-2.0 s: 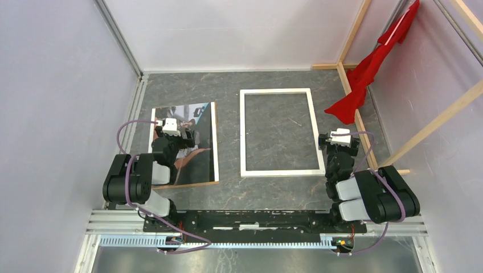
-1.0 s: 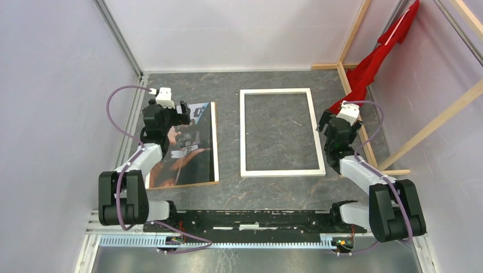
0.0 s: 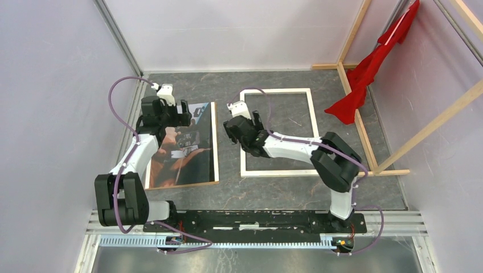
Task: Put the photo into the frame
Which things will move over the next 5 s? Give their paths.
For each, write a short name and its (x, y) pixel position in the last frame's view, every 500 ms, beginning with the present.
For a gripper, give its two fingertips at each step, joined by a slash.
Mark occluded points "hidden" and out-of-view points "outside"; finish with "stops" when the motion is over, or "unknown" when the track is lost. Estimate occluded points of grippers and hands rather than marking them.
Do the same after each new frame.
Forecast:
wooden picture frame: (279, 131) (279, 131) (273, 125) (256, 119) (233, 113) (225, 115) (229, 114) (244, 111) (252, 111) (256, 113) (261, 120)
robot's left gripper: (171, 114)/(190, 115) (172, 118)/(191, 118) (175, 119)/(193, 120) (178, 121)/(196, 123) (180, 112)/(198, 116) (181, 103)/(199, 107) (200, 87)/(218, 92) (214, 82)/(232, 88) (208, 107)/(226, 113) (205, 119)/(223, 126) (202, 120)/(220, 128)
robot's right gripper: (237, 131)/(256, 124) (238, 141)/(253, 136) (241, 141)/(243, 141) (226, 123)/(229, 123) (211, 107)/(213, 108) (211, 103)/(213, 105) (227, 97)/(229, 103) (248, 88)/(255, 94) (259, 88)/(266, 94) (262, 95)/(269, 101) (278, 111)/(286, 113)

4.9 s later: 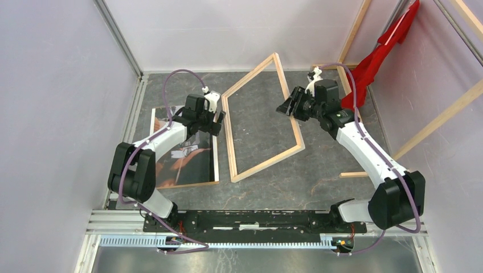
wooden picture frame: (262, 119) (257, 127) (259, 133) (260, 135) (265, 136) (269, 136) stops
robot's left gripper: (203, 120)/(220, 128) (202, 120)/(219, 128) (202, 121)/(219, 129) (196, 121)/(213, 129) (203, 119)/(219, 129) (211, 113)/(227, 124) (172, 99)/(191, 105) (121, 128)/(143, 127) (110, 140)/(132, 139) (114, 145)/(135, 145) (119, 144)/(140, 144)
robot's right gripper: (277, 109)/(285, 112) (287, 127)/(294, 127) (299, 135)/(306, 135) (292, 132)/(306, 132) (298, 136)/(309, 136) (304, 139)/(316, 140) (256, 115)/(273, 112) (203, 141)/(218, 135) (207, 150)/(223, 146) (199, 154)/(214, 150) (203, 151)/(218, 148)

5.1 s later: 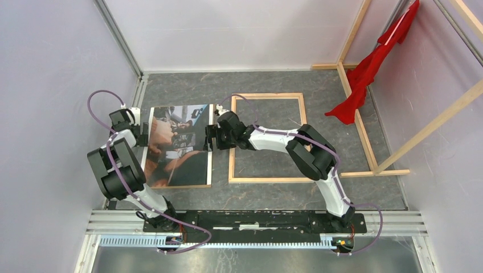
robot's left gripper: (121, 143)/(141, 143) (108, 141)/(129, 140) (113, 142)/(133, 140) (122, 136)/(142, 135) (121, 132)/(141, 131) (120, 136)/(140, 135) (126, 132)/(145, 132) stops
robot's right gripper: (205, 148)/(221, 145) (208, 139)/(224, 138) (208, 136)/(223, 136) (207, 131)/(222, 132) (210, 123)/(225, 126) (208, 121)/(222, 124) (205, 118)/(219, 121) (205, 117)/(217, 121) (202, 121)/(216, 123) (201, 125)/(215, 124) (199, 124)/(212, 121)

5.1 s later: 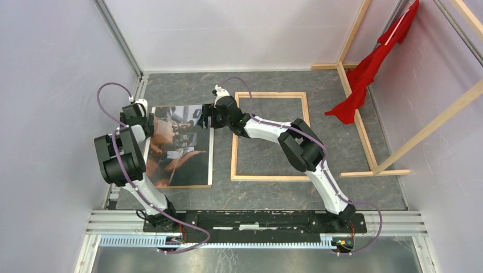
clear plastic sheet: (179, 145) (178, 143) (180, 143) (196, 140) (251, 125) (267, 131) (272, 131) stops
robot's left gripper: (127, 132)/(146, 132) (127, 132)/(146, 132) (127, 133)/(146, 133) (129, 133)/(149, 134) (153, 114)/(172, 119) (181, 117)/(198, 127) (181, 122)/(198, 131) stops
robot's right gripper: (198, 123)/(212, 121) (192, 119)/(204, 118) (198, 123)/(205, 123) (212, 115)/(212, 115) (266, 96)/(266, 96) (286, 114)/(286, 114) (293, 113)/(293, 113) (295, 111)/(295, 111) stops

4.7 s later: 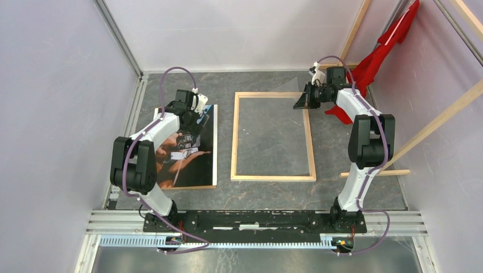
robot's left gripper: (179, 122)/(196, 132) (179, 123)/(196, 133) (179, 124)/(196, 133) (177, 123)/(194, 132) (134, 120)/(155, 123) (129, 135)/(149, 137) (131, 139)/(150, 142) stops
robot's right gripper: (294, 107)/(294, 107) (291, 114)/(296, 116) (294, 113)/(307, 116) (288, 108)/(306, 108) (243, 120)/(260, 118) (208, 138)/(224, 135) (204, 147)/(221, 145) (202, 149)/(217, 148) (201, 152)/(216, 150) (195, 150)/(211, 147) (203, 156)/(217, 158)

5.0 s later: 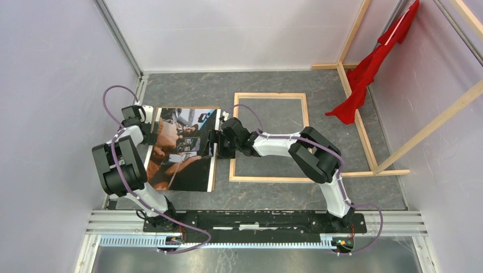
robot's right gripper: (203, 156)/(217, 157) (206, 157)/(220, 158) (206, 170)/(219, 171) (203, 178)/(216, 178) (203, 181)/(215, 181) (203, 182)/(215, 183) (203, 183)/(215, 183) (202, 179)/(214, 179) (200, 178)/(211, 177) (204, 182)/(216, 181) (203, 181)/(214, 181)

